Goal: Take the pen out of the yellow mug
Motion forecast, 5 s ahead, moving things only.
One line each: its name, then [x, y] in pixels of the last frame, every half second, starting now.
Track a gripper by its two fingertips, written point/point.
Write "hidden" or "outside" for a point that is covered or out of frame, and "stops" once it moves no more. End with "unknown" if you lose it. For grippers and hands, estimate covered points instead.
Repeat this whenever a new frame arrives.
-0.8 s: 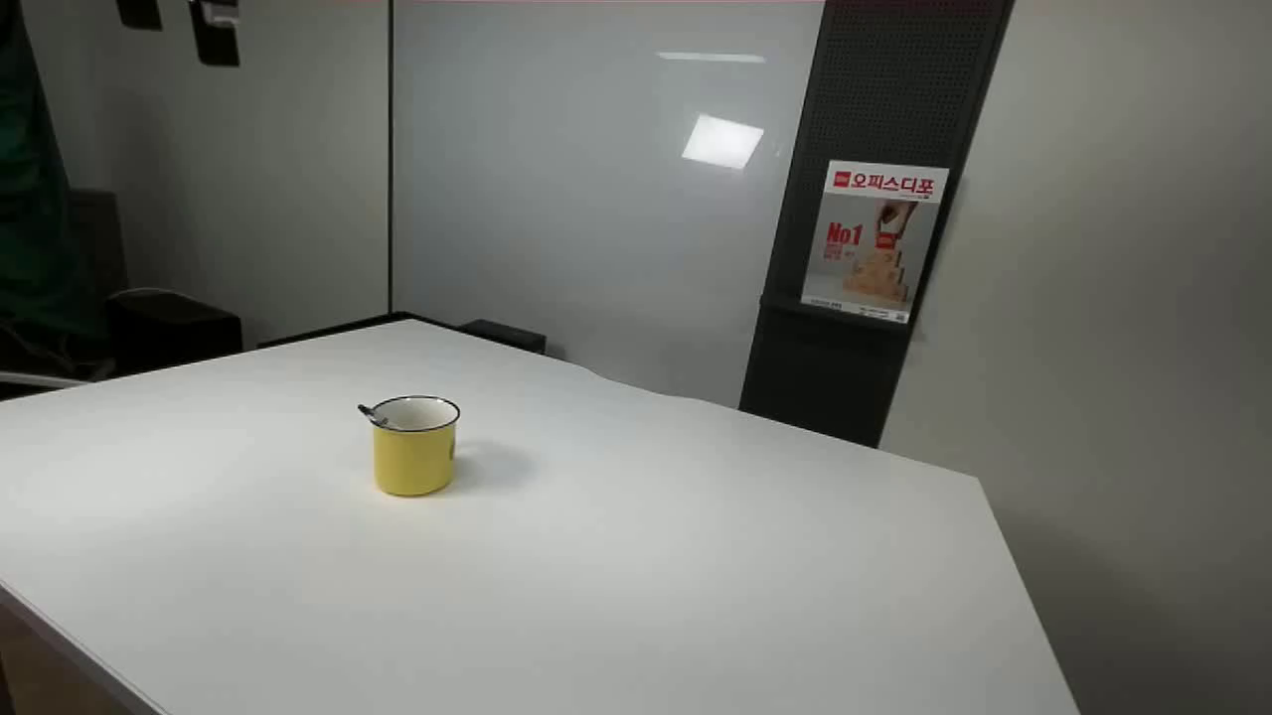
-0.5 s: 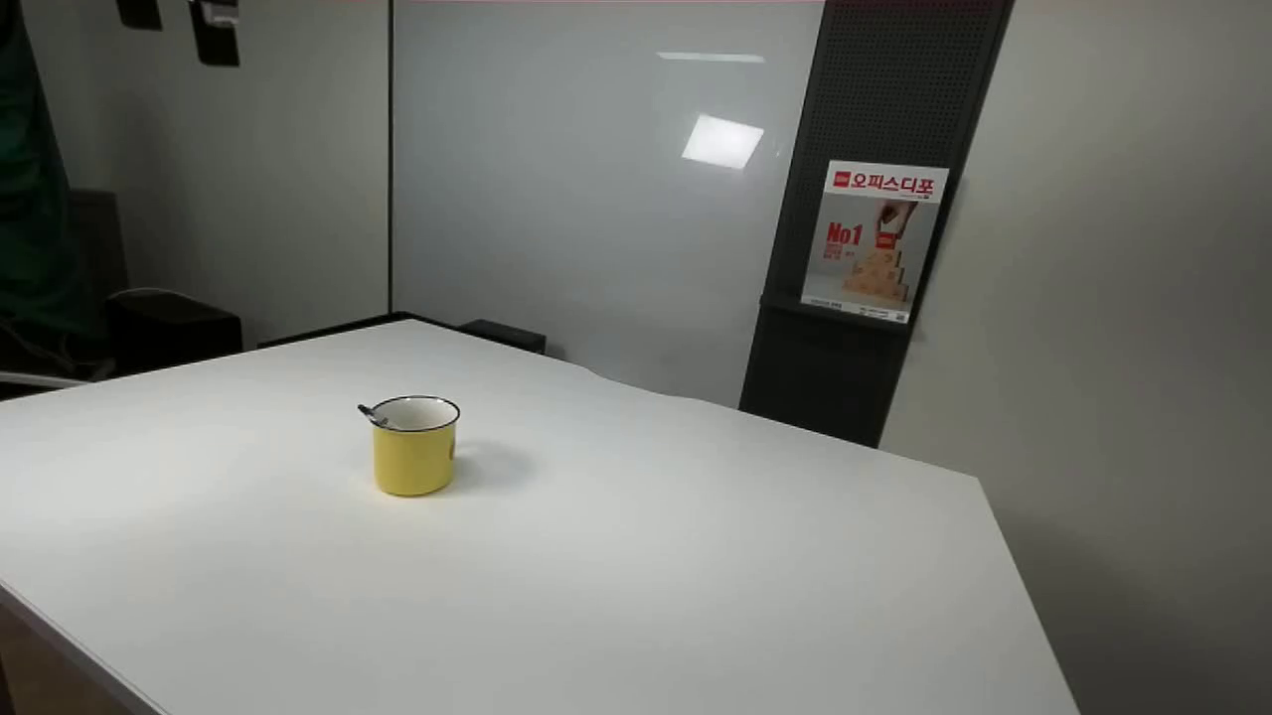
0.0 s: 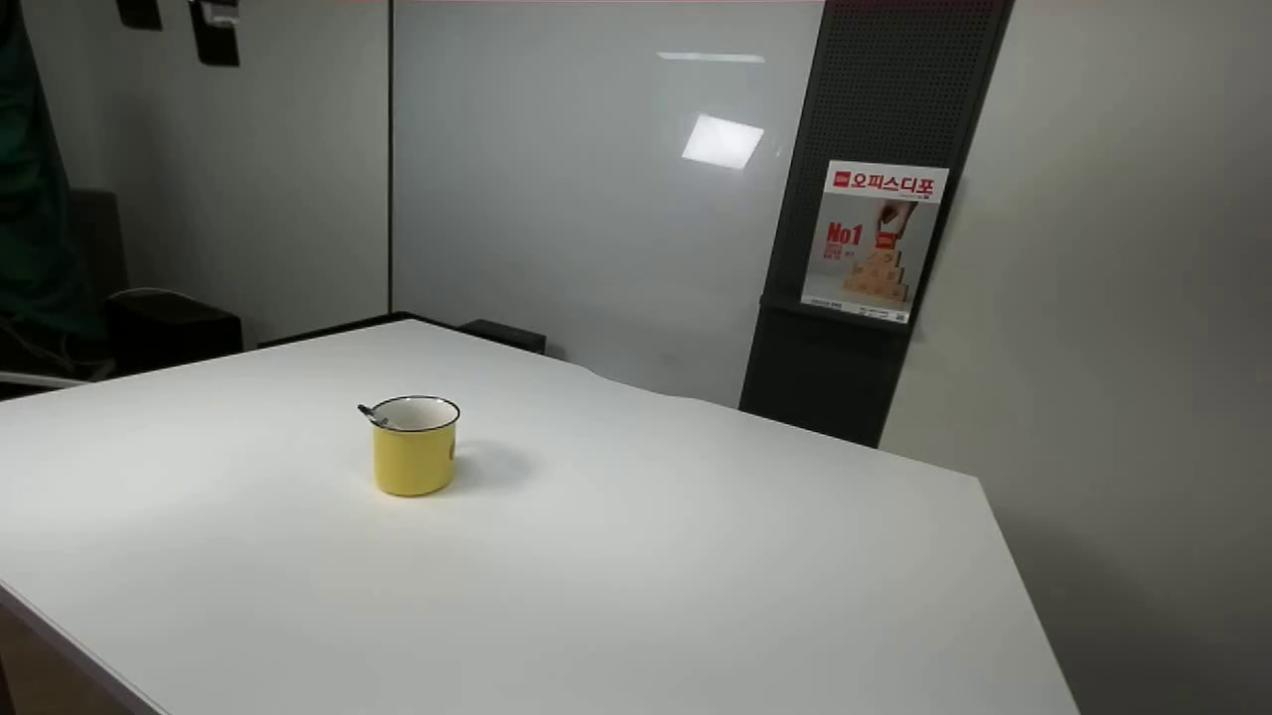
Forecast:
white pen with black ends: [400, 433] [400, 433] [400, 433] [400, 433] [400, 433] [400, 433] [400, 433] [399, 433] [392, 429] [410, 380] [429, 330]
black robot gripper: [141, 26]/[221, 64] [260, 106]/[339, 126] [334, 196]/[412, 204] [339, 273]/[416, 278] [335, 303]/[411, 310] [338, 333]/[411, 346] [342, 383]/[405, 401] [352, 411]/[394, 425] [352, 411]/[368, 417] [372, 359]/[387, 364] [393, 307]/[407, 311]

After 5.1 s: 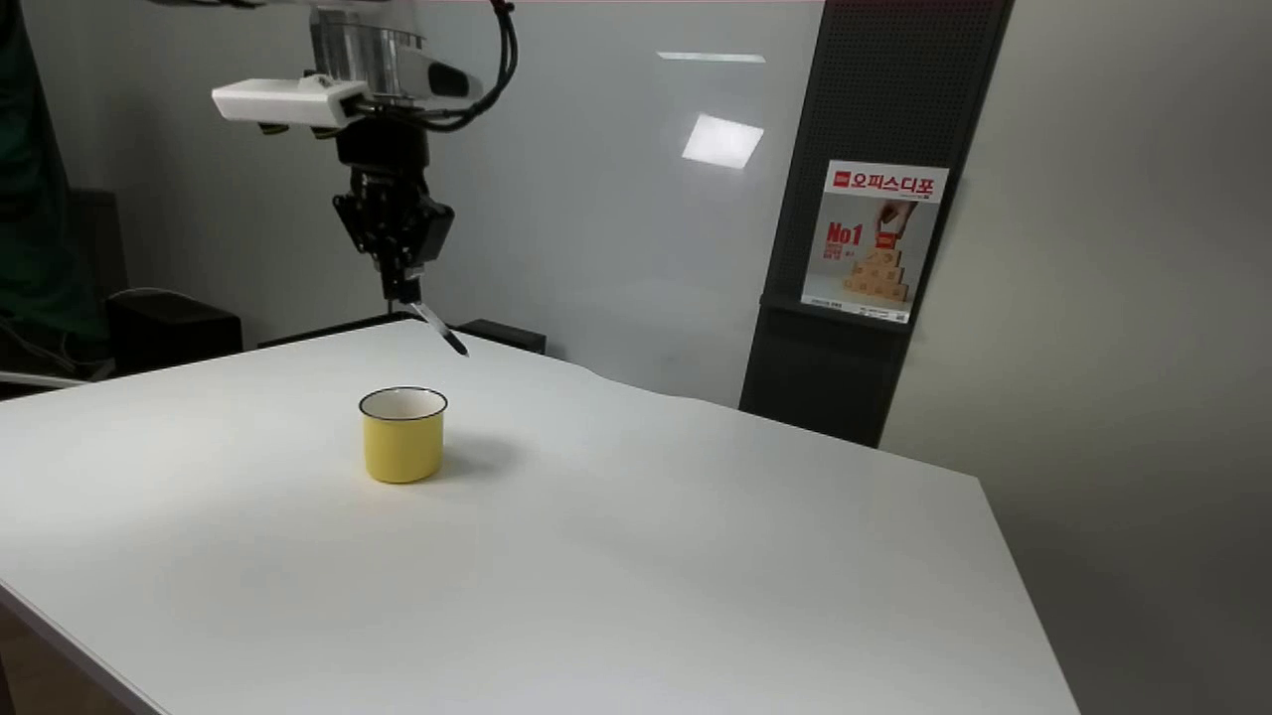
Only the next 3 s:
white pen with black ends: [431, 324] [493, 334] [457, 401] [490, 407] [498, 428] [494, 456] [490, 485]
black robot gripper: [395, 300]/[409, 304] [459, 325]/[475, 327] [429, 401]/[445, 407] [465, 410]/[481, 418] [474, 432]/[489, 440] [470, 459]/[483, 470] [466, 487]/[478, 499]

